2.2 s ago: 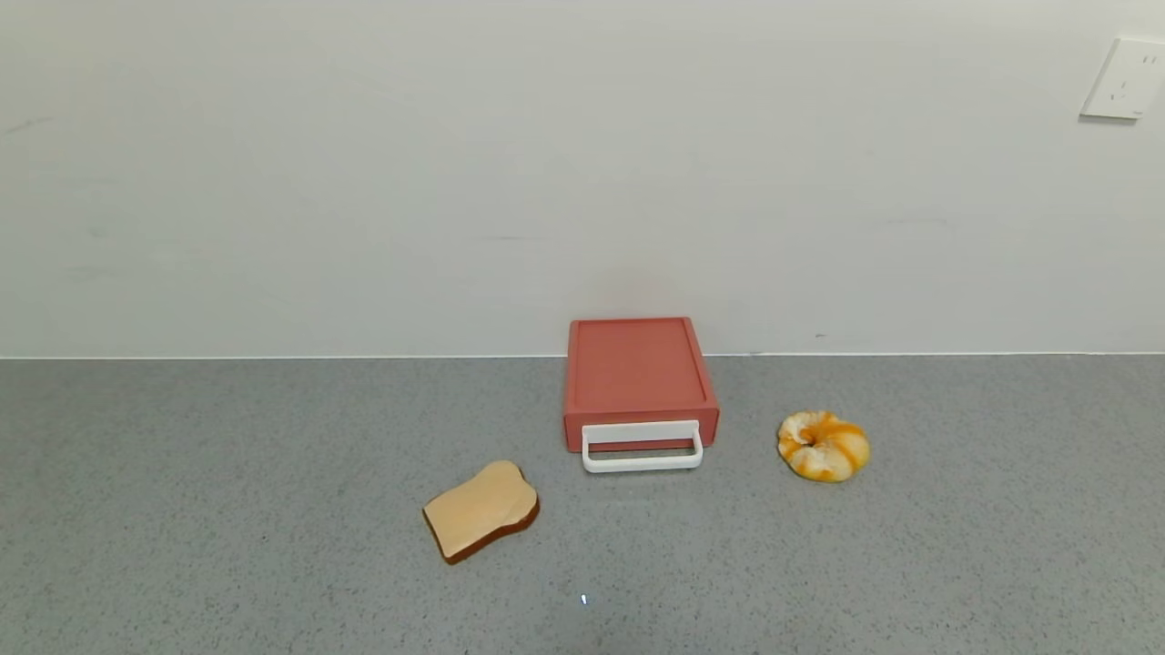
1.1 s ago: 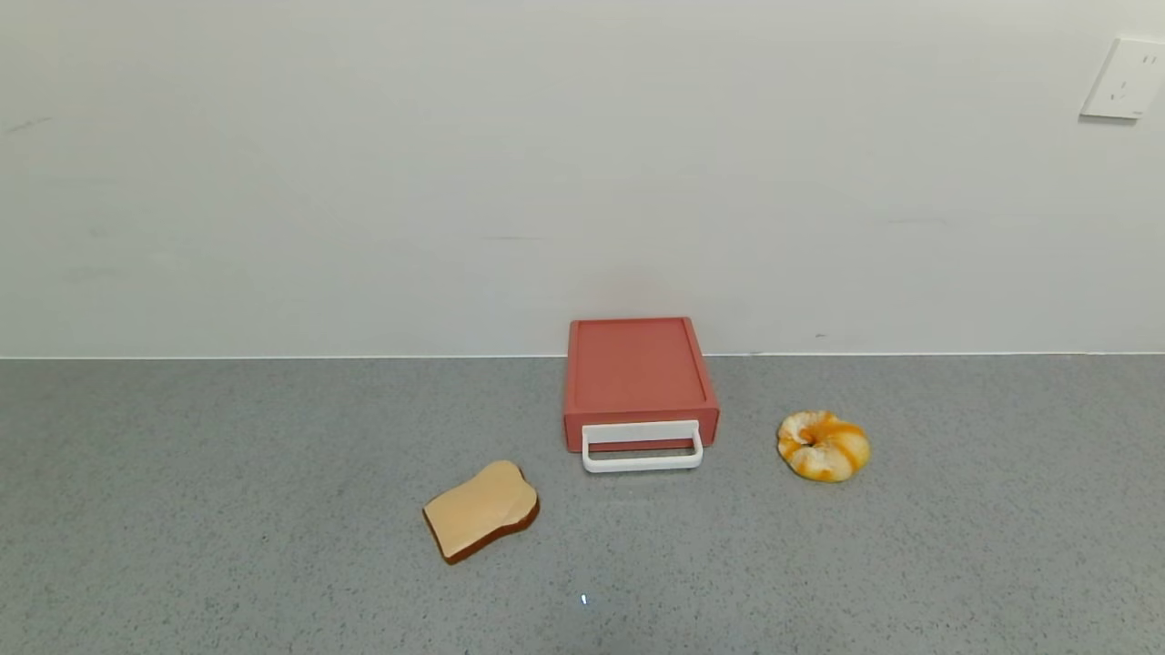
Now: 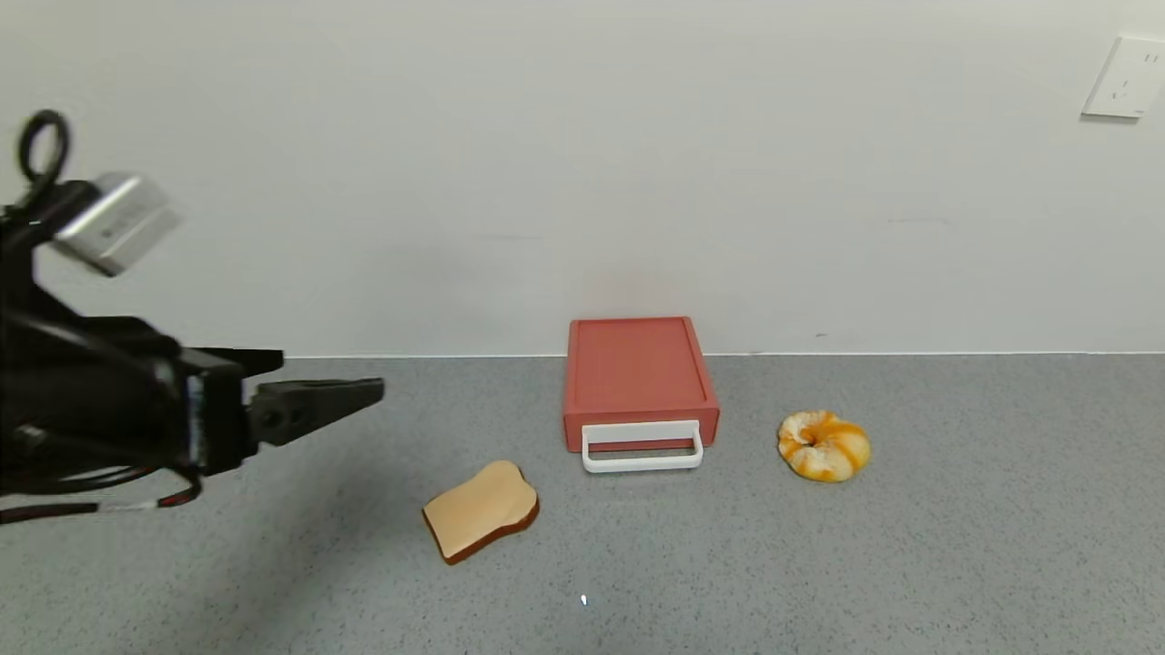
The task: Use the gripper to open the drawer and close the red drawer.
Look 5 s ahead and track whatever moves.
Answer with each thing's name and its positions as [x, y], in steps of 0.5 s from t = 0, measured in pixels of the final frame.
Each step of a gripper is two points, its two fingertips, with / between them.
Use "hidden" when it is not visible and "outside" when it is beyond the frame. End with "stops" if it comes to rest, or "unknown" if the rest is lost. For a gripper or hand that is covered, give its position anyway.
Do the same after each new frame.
robot's left gripper: [278, 372]/[371, 400] [490, 351]/[565, 381] [588, 386]/[659, 430] [636, 414]/[707, 464] [673, 436]/[742, 487] [684, 447]/[748, 495] [686, 449]/[748, 498] [687, 448]/[744, 500] [684, 448]/[739, 499] [679, 458]/[735, 509] [680, 471]/[741, 520]

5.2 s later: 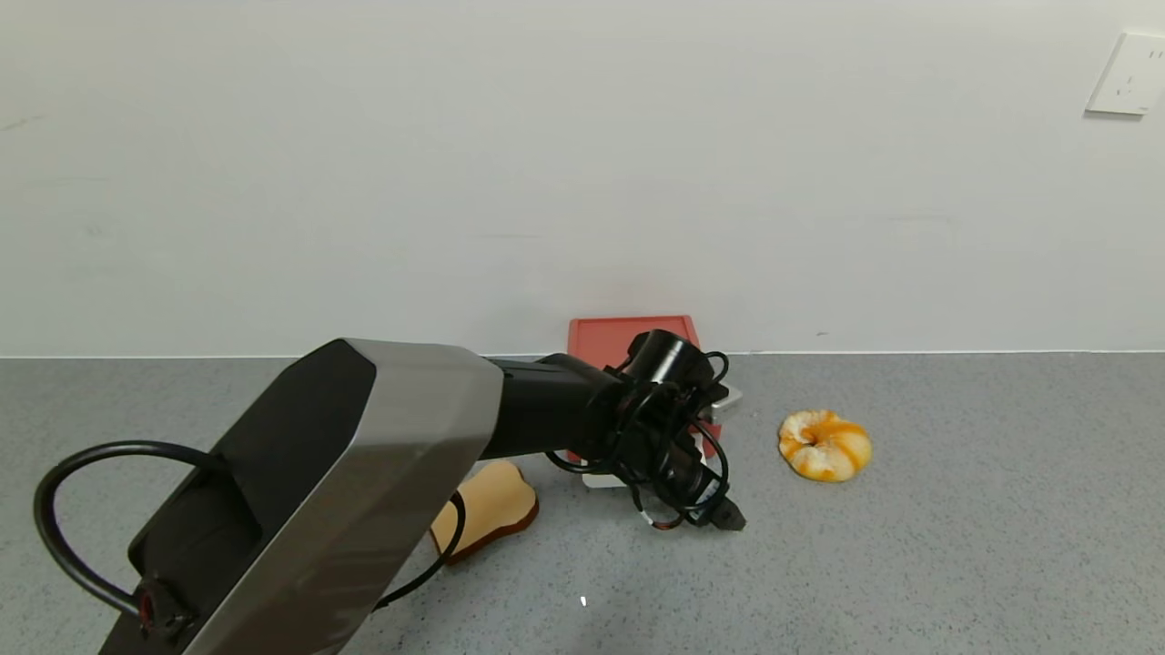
red drawer with white handle: [641, 404] [642, 419] [643, 435] [644, 447] [645, 459] [646, 472] [646, 484] [648, 496] stops
robot's left gripper: [679, 478]/[740, 528] [682, 497]/[748, 548] [684, 519]/[755, 575] [686, 541]/[762, 600] [686, 557]/[766, 618] [686, 573]/[768, 638] [685, 592]/outside [689, 596]/outside [690, 591]/outside [690, 589]/outside [674, 566]/[770, 633]

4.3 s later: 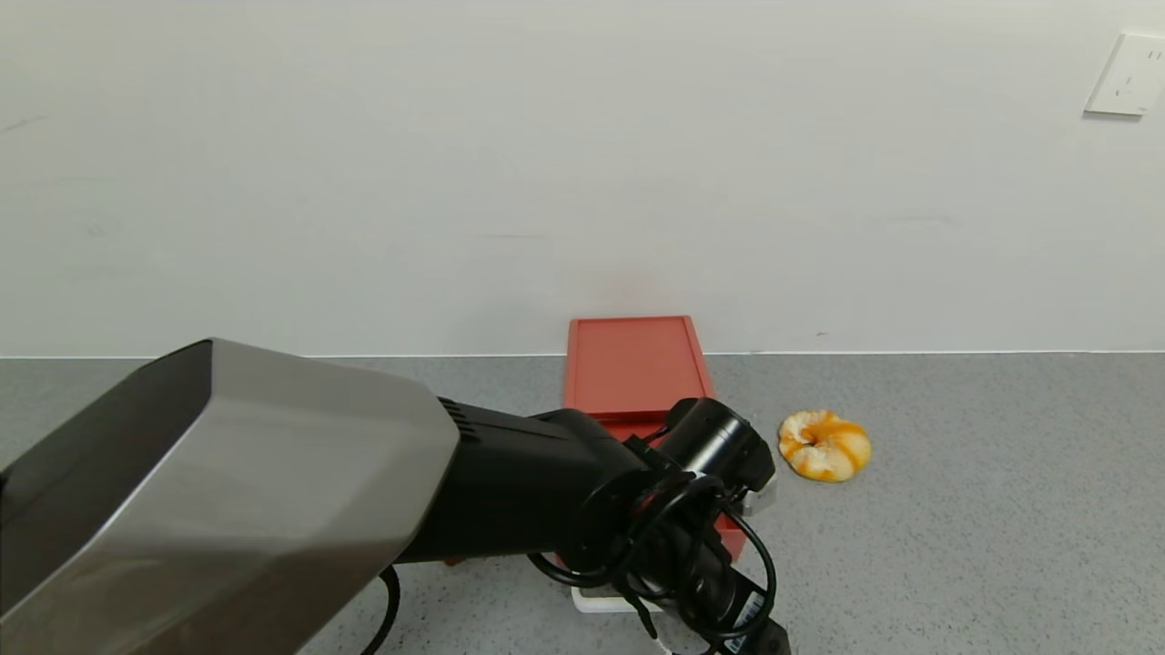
robot's left gripper: [689, 591]/outside [686, 569]/[780, 635] [642, 523]/[735, 578] [579, 456]/[666, 487] [502, 418]/[587, 434] [448, 389]/[537, 394] [438, 382]/[527, 372] [438, 387]/[528, 378] [440, 410]/[533, 403] [461, 462]/[566, 461] [498, 524]/[612, 522]

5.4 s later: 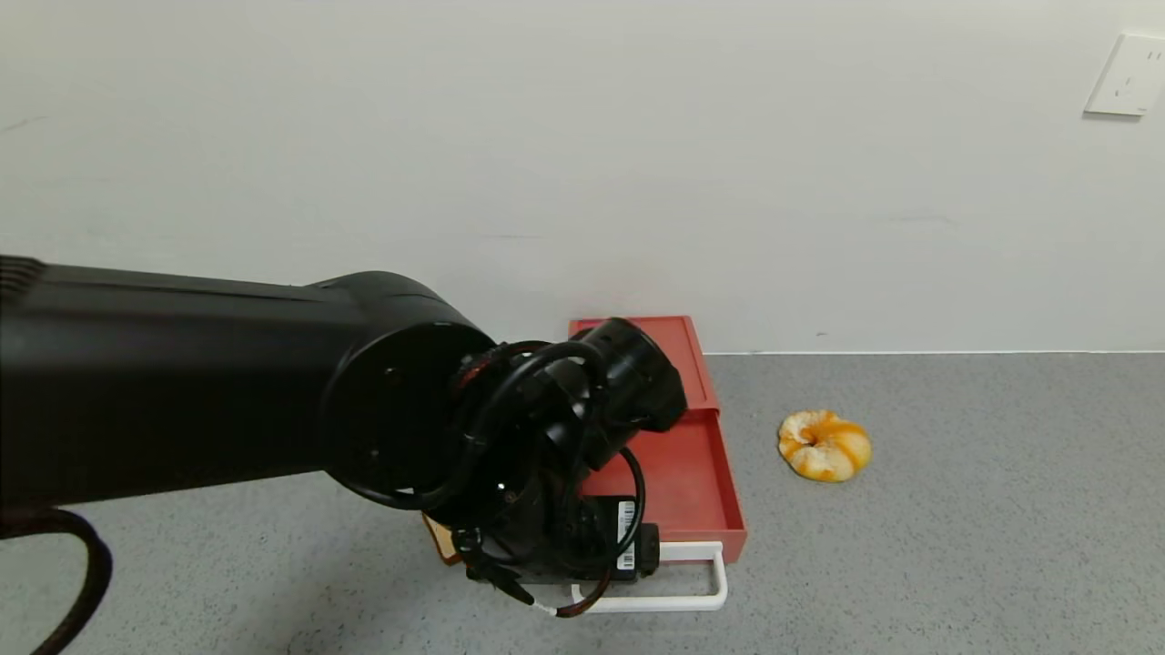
red drawer with white handle: [648, 497] [648, 497] [648, 497] [648, 497] [648, 497] [648, 496] [648, 491] [646, 479] [644, 455] [642, 432] [641, 411]
robot's left gripper: [526, 574]/[643, 576] [558, 622]/[673, 632] [582, 637]/[694, 646] [594, 633]/[700, 641] [593, 623]/[696, 632] [595, 620]/[697, 625] [594, 608]/[695, 609] [592, 587]/[688, 586] [595, 556]/[686, 551] [592, 530]/[679, 526] [594, 503]/[677, 501]

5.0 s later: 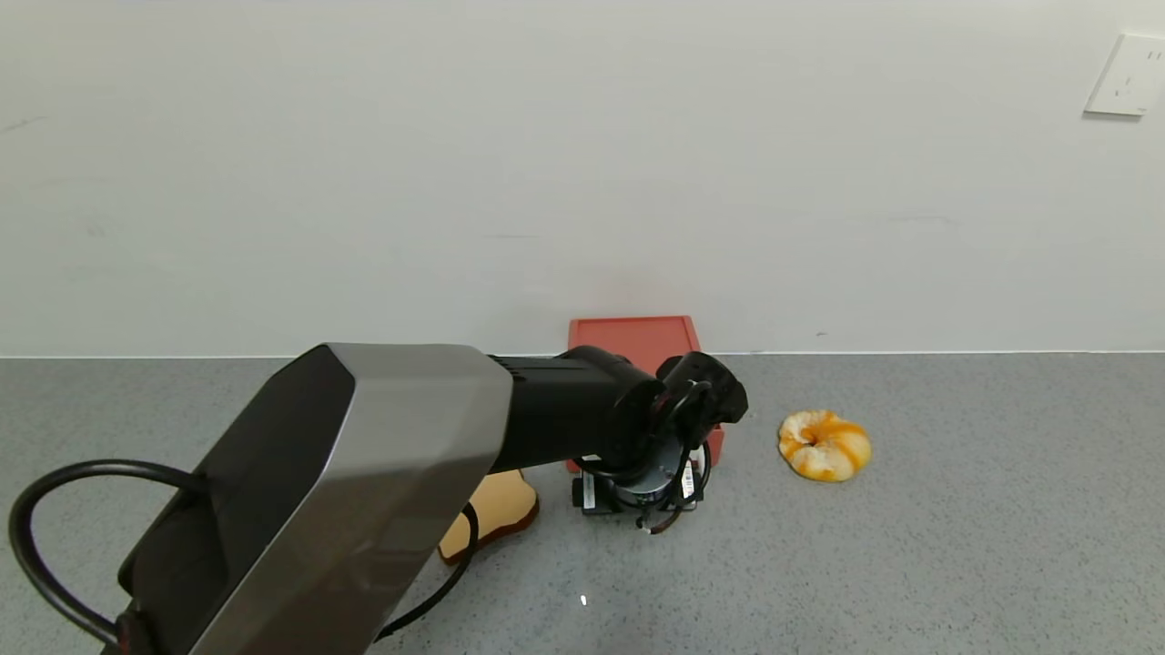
robot's left gripper: [594, 503]/[677, 501] [592, 490]/[673, 490] [593, 473]/[672, 475] [590, 470]/[669, 472] [570, 480]/[660, 494] [534, 407]/[629, 421] [475, 353]/[559, 373] [410, 331]/[488, 366] [316, 346]/[404, 392] [141, 447]/[239, 523] outside/[49, 646]

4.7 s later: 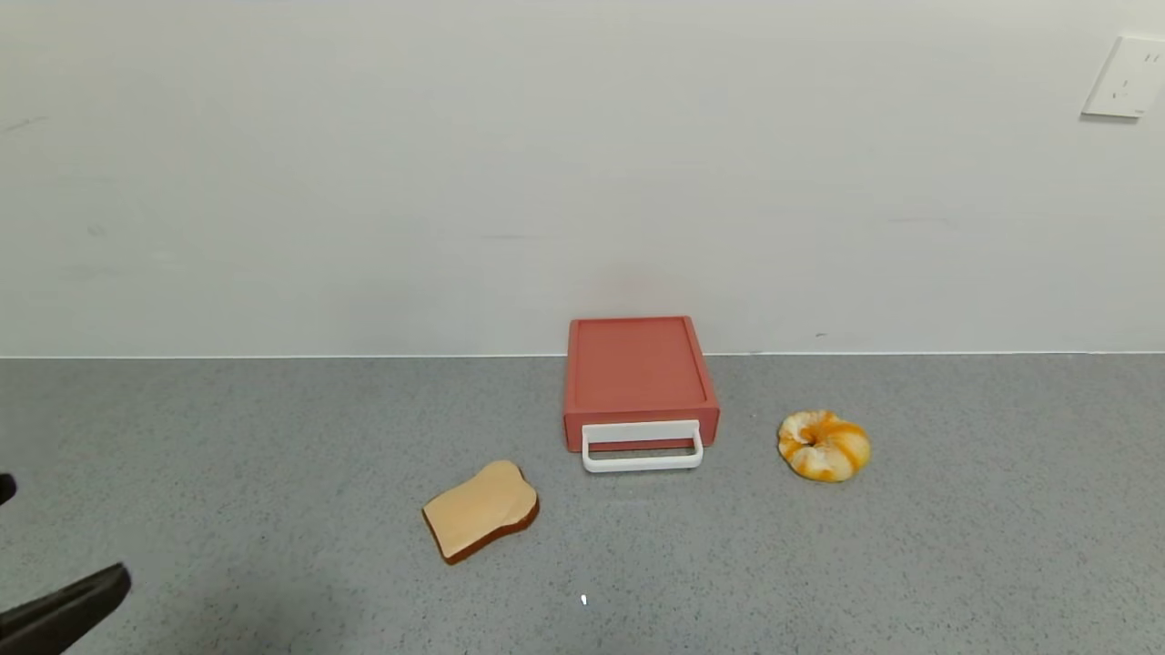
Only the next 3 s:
robot's left gripper: [43, 495]/[148, 585] outside outside outside outside outside outside

